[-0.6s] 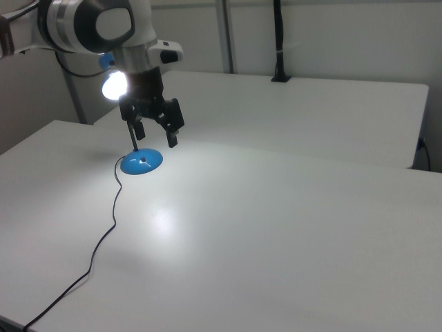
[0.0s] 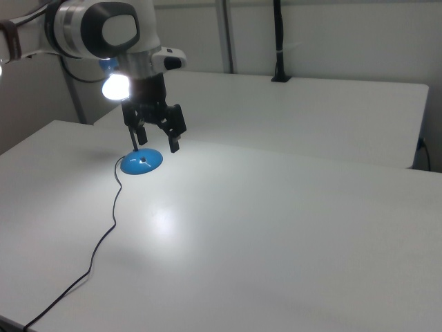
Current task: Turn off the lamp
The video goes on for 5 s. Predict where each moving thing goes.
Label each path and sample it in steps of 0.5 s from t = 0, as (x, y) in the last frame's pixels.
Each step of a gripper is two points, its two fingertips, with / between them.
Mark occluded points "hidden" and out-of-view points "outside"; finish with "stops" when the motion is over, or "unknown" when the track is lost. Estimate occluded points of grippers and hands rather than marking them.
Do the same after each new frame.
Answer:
gripper: (175, 150)/(146, 144) (165, 156)/(145, 152) (147, 150)/(146, 150) (144, 150)/(144, 150) (144, 152)/(144, 152) (147, 155)/(147, 155) (145, 160)/(145, 160) (145, 161)/(145, 161) (148, 162)/(148, 162) (146, 149)/(145, 149) (165, 145)/(149, 142)

